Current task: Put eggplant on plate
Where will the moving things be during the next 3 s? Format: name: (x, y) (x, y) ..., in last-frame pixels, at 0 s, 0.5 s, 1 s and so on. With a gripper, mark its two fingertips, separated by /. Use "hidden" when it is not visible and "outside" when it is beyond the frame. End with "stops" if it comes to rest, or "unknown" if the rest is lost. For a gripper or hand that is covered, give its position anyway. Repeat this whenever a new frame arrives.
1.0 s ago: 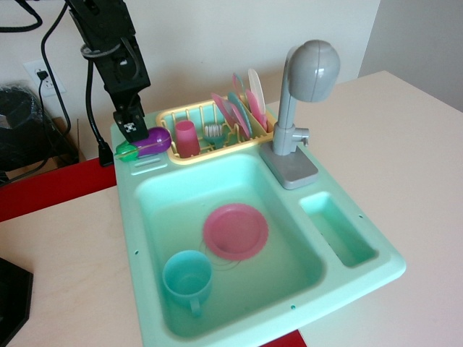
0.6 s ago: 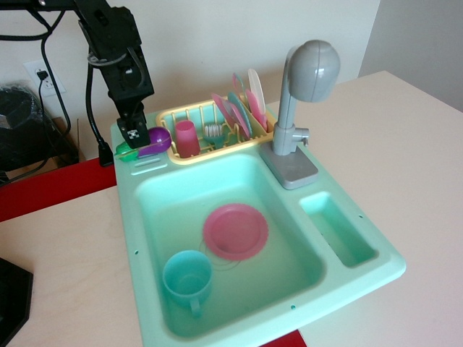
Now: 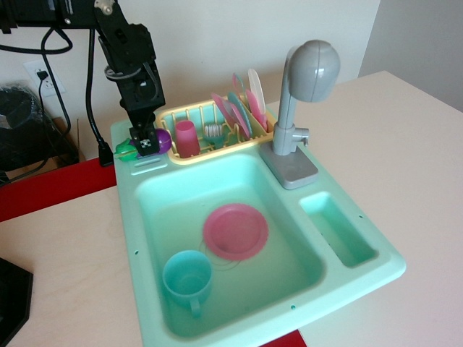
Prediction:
purple toy eggplant: (146, 145) (145, 149) (143, 150) (161, 143) (194, 170) (206, 203) (216, 218)
black robot gripper: (149, 154)/(143, 137) (161, 156)/(153, 138) (163, 160)/(156, 145) (185, 154)/(178, 137) (221, 182)/(214, 163) (230, 218)/(225, 196) (239, 234)/(234, 213)

